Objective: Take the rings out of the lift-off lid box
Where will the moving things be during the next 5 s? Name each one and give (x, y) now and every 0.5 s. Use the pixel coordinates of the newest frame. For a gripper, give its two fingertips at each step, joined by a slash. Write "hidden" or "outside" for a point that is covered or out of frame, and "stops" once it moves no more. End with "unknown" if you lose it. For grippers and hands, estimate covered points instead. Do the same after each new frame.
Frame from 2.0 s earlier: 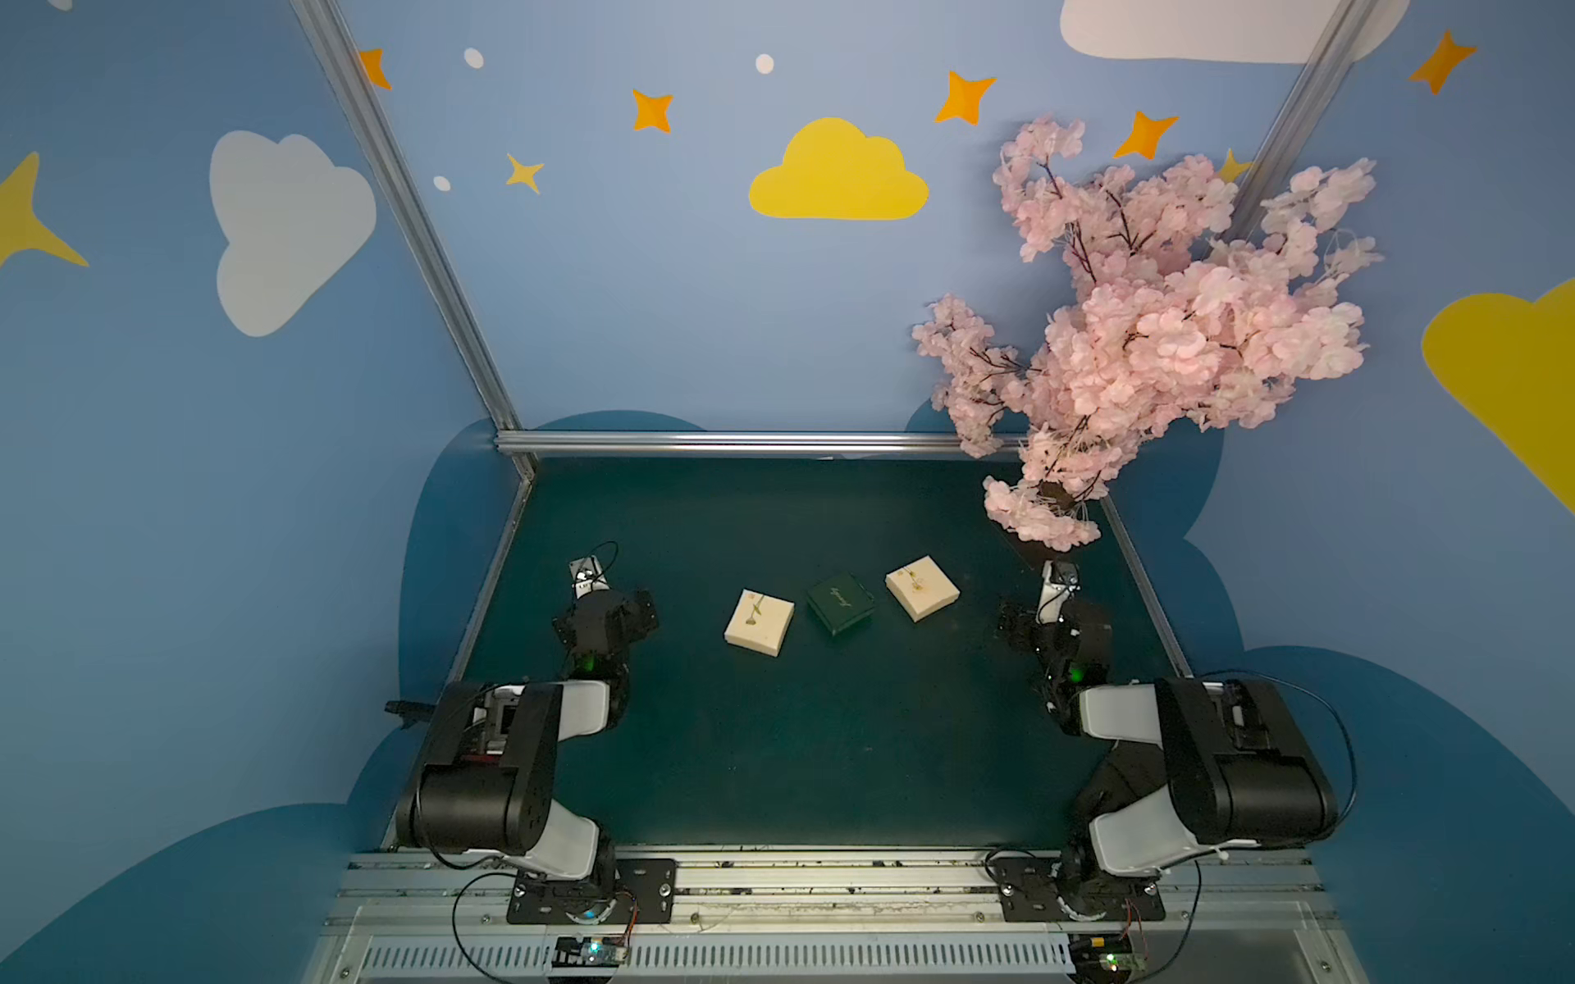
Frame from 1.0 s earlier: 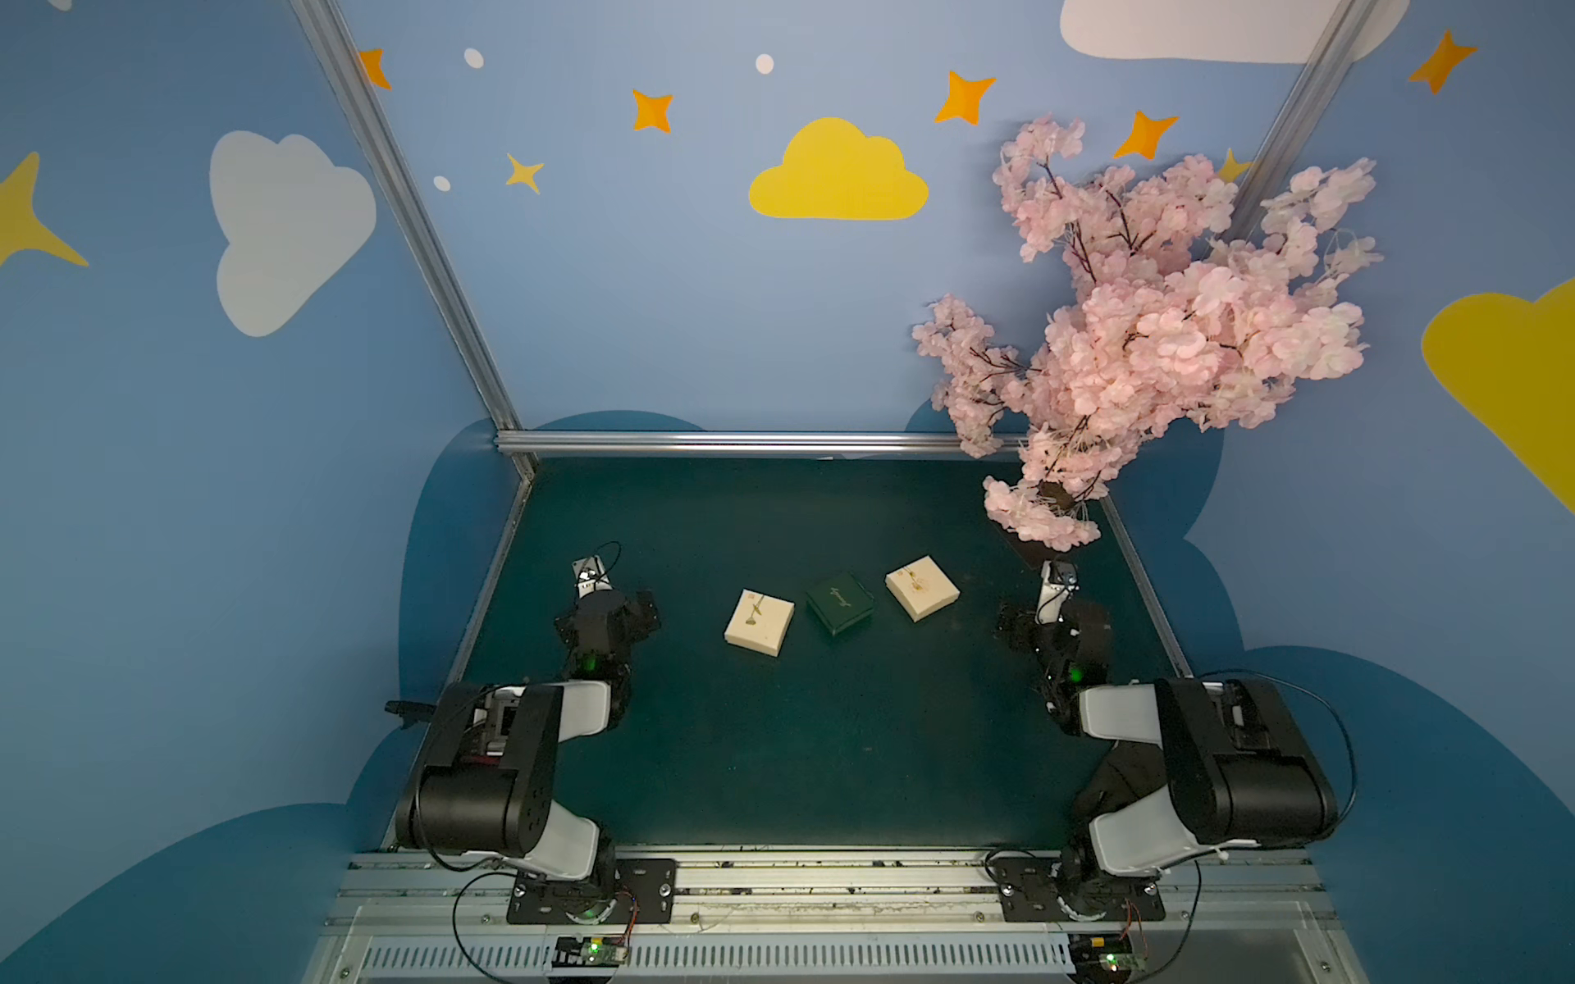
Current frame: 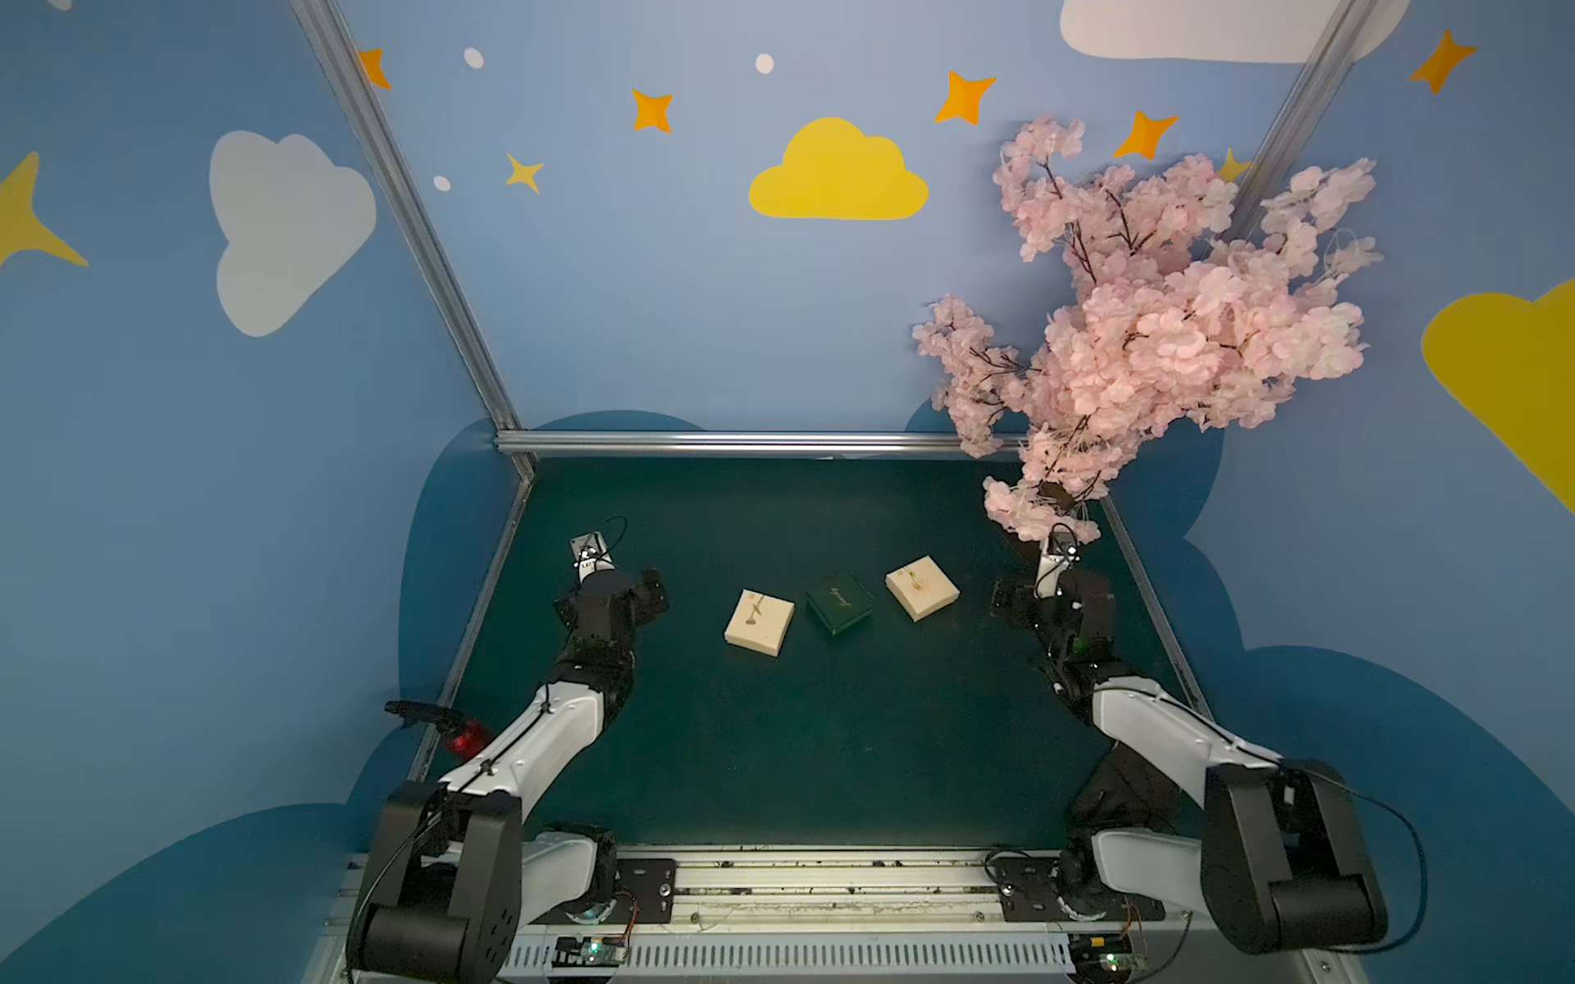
left gripper: (662, 600)/(652, 573) (719, 639)/(718, 606) (764, 649)/(764, 609) (784, 645)/(785, 603) (795, 640)/(798, 598) (796, 640)/(800, 598) (797, 640)/(803, 598) (797, 637)/(802, 598) (790, 635)/(795, 596) stops
right gripper: (994, 608)/(999, 581) (988, 630)/(1001, 595) (967, 666)/(982, 637) (955, 678)/(967, 652) (947, 681)/(957, 657) stops

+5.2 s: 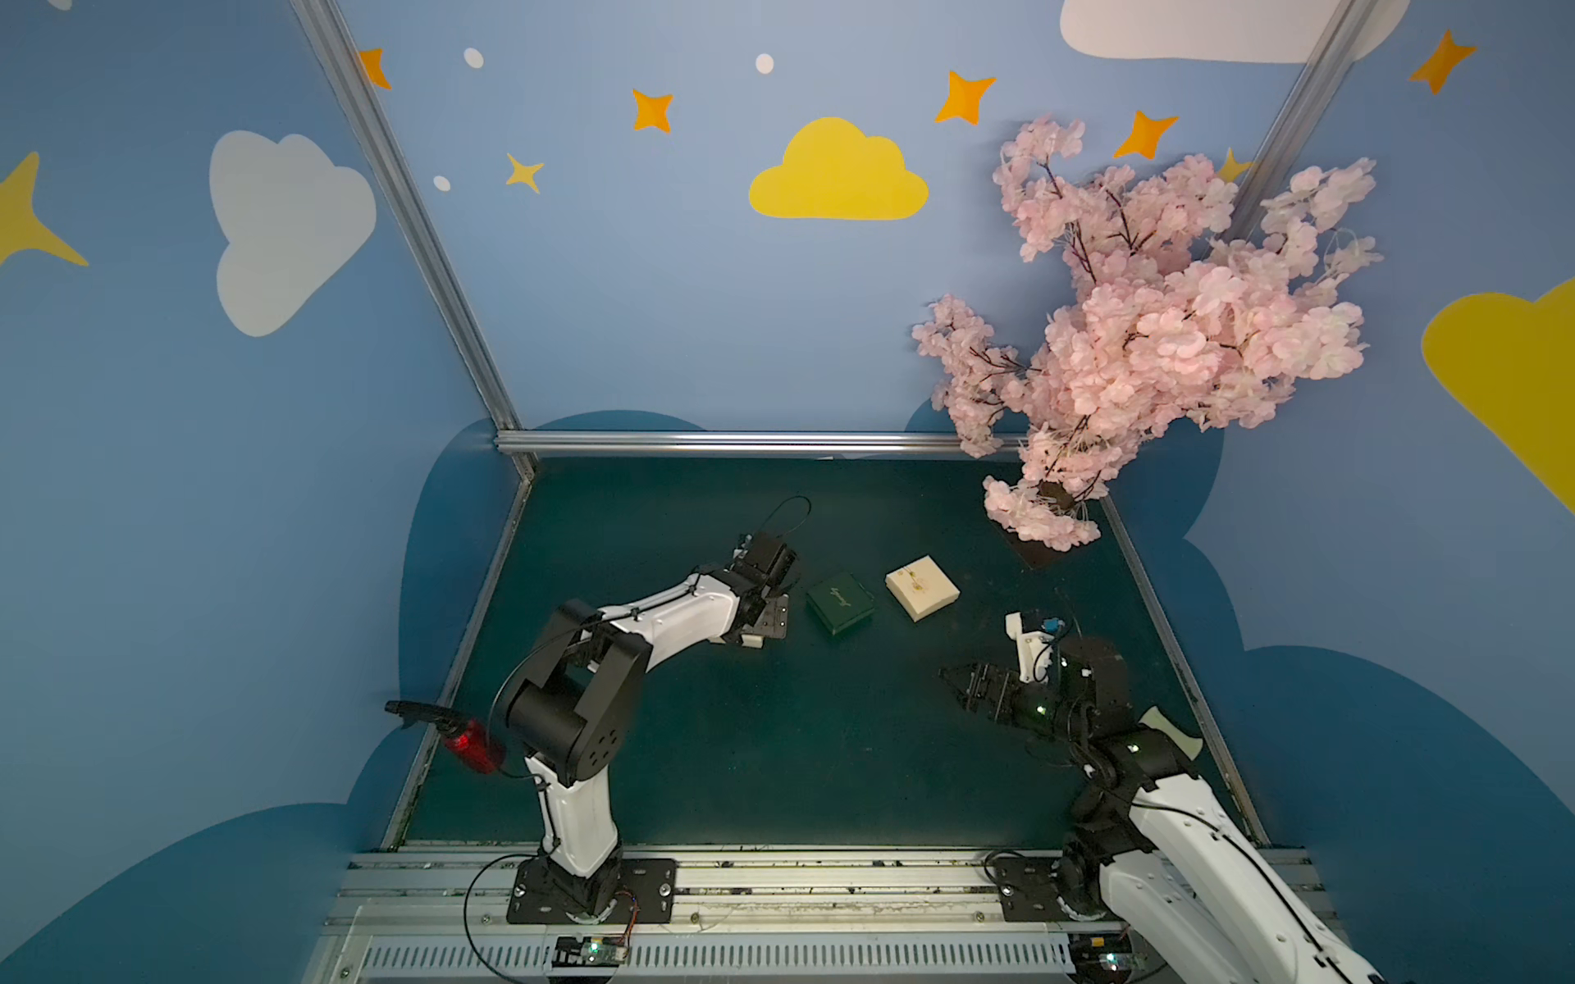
cream lift-off box lid: (738, 617) (732, 620) (730, 620) (733, 620) (739, 621) (759, 629) (786, 640) (809, 650) (818, 654) (827, 658) (834, 662)
cream box base with black insert: (738, 622) (732, 625) (730, 625) (733, 625) (739, 626) (760, 634) (788, 645) (809, 655) (818, 659) (827, 663) (834, 667)
left gripper: (783, 637)/(787, 598) (776, 630)/(780, 591) (773, 627)/(778, 588) (773, 629)/(778, 590) (772, 633)/(776, 593) (784, 637)/(788, 600) (806, 644)/(809, 613) (826, 651)/(828, 623) (835, 654)/(838, 629) (845, 658)/(847, 634) (851, 661)/(854, 637)
right gripper: (942, 684)/(952, 664) (942, 684)/(952, 664) (942, 684)/(952, 664) (944, 686)/(953, 666) (942, 690)/(952, 670) (920, 697)/(929, 677) (887, 702)/(894, 682) (863, 700)/(870, 682) (867, 697)/(875, 677) (871, 688)/(878, 669) (875, 685)/(881, 665)

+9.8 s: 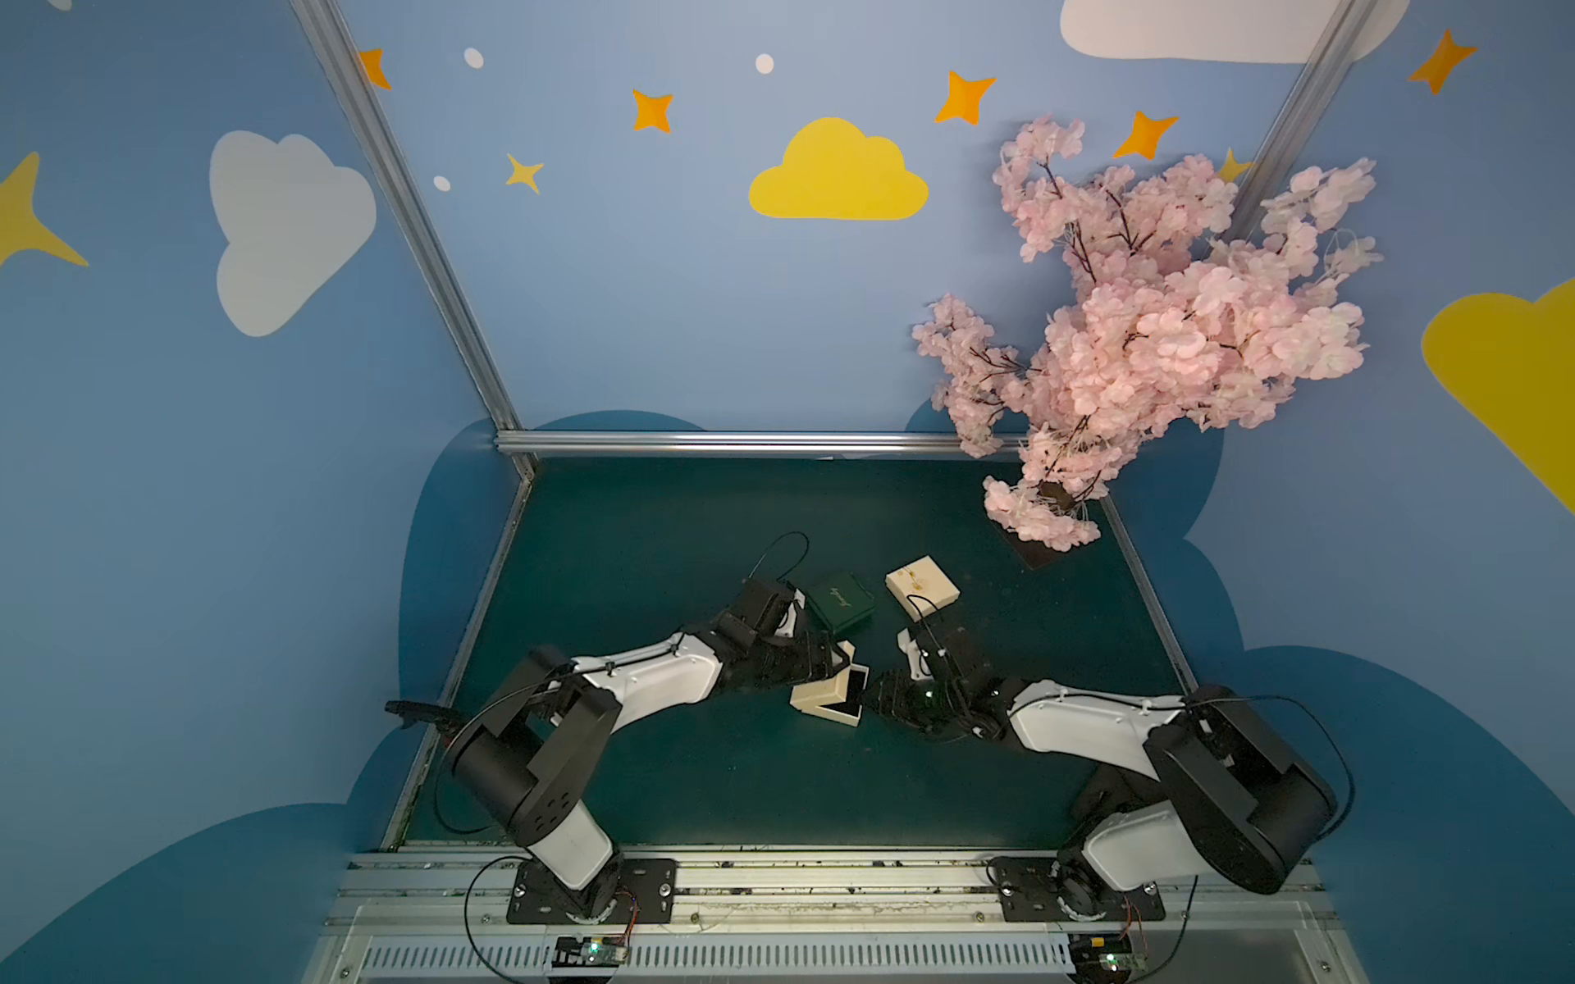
cream lift-off box lid: (822, 674) (783, 649) (728, 667) stops
left gripper: (839, 672)/(842, 647) (802, 652)/(805, 622) (760, 674)/(763, 632) (763, 678)/(765, 634) stops
right gripper: (869, 704)/(874, 684) (874, 706)/(876, 681) (866, 694)/(869, 669) (847, 692)/(847, 671) (840, 693)/(836, 676) (841, 692)/(836, 676) (842, 689)/(837, 677) (842, 688)/(840, 679) (844, 686)/(842, 678) (844, 682)/(842, 675) (861, 679)/(859, 672)

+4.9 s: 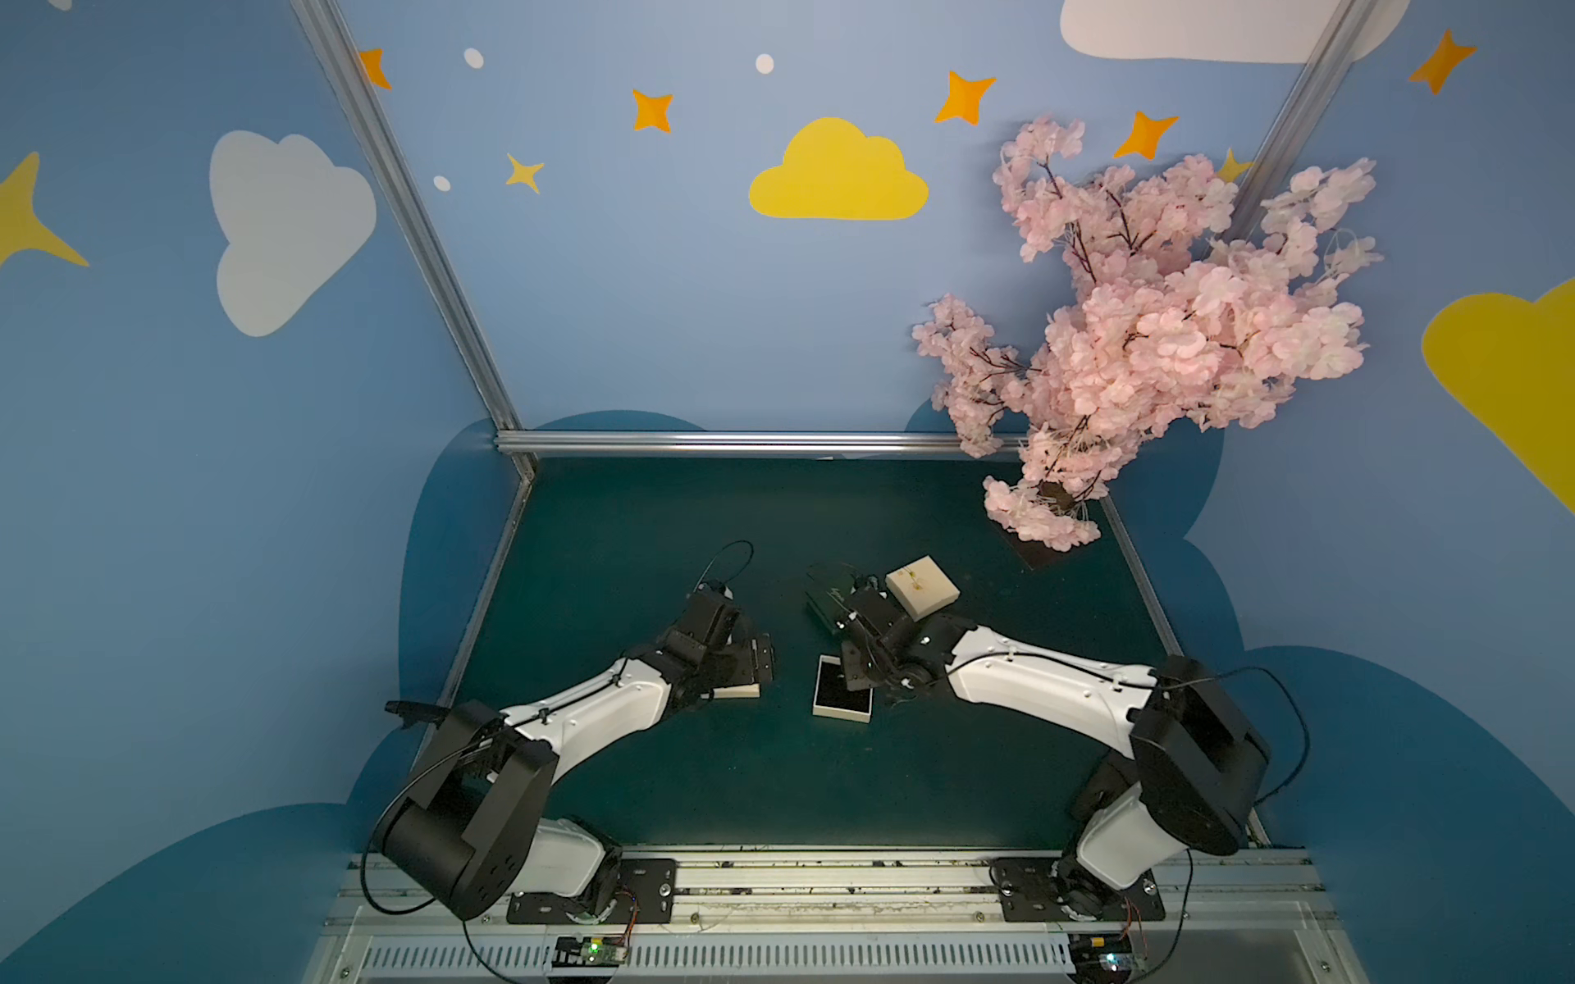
right gripper: (851, 679)/(849, 672) (901, 679)/(898, 672) (930, 680)/(927, 670) (922, 680)/(919, 665) (893, 674)/(888, 654) (864, 686)/(854, 669) (849, 686)/(839, 672) (846, 683)/(839, 672) (845, 682)/(839, 674) (848, 680)/(844, 673) (857, 679)/(854, 672)

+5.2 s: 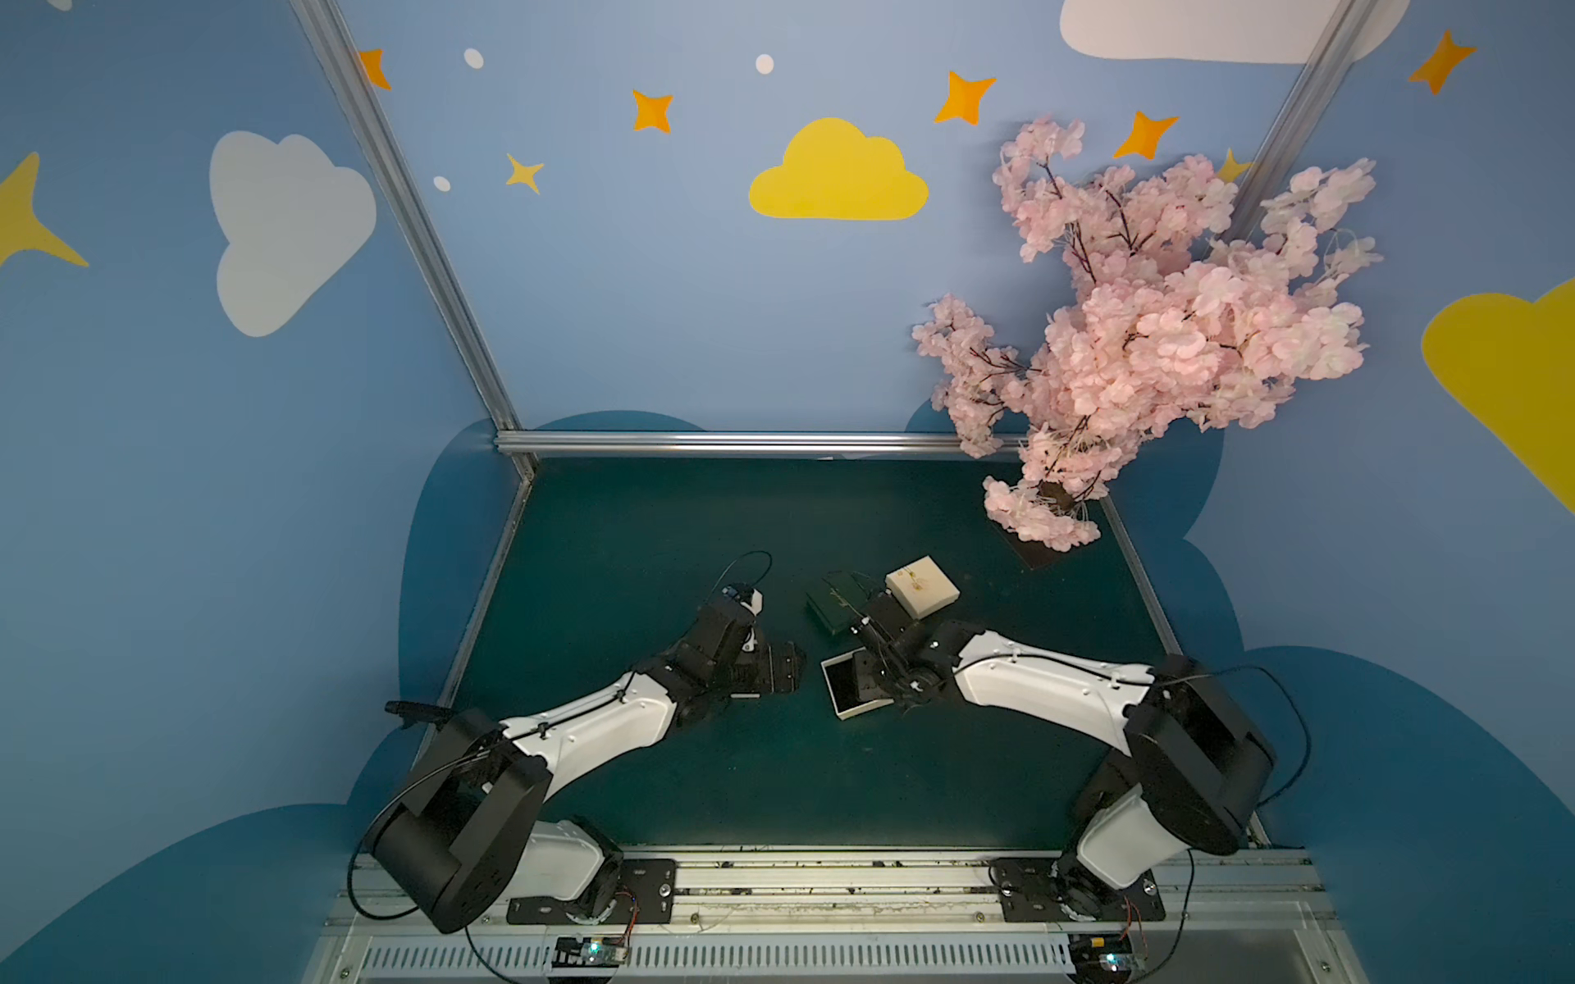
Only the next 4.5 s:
left gripper: (797, 689)/(802, 649) (827, 691)/(829, 654) (847, 696)/(849, 657) (859, 696)/(862, 657) (869, 694)/(871, 657) (875, 692)/(877, 657) (868, 692)/(870, 658) (852, 693)/(854, 658) (817, 689)/(819, 652) (783, 667)/(783, 625)
right gripper: (861, 679)/(859, 672) (866, 679)/(864, 672) (867, 679)/(865, 672) (871, 679)/(869, 672) (876, 679)/(876, 672) (894, 681)/(894, 674) (919, 685)/(921, 671) (940, 687)/(943, 665) (928, 679)/(935, 654) (913, 684)/(923, 659)

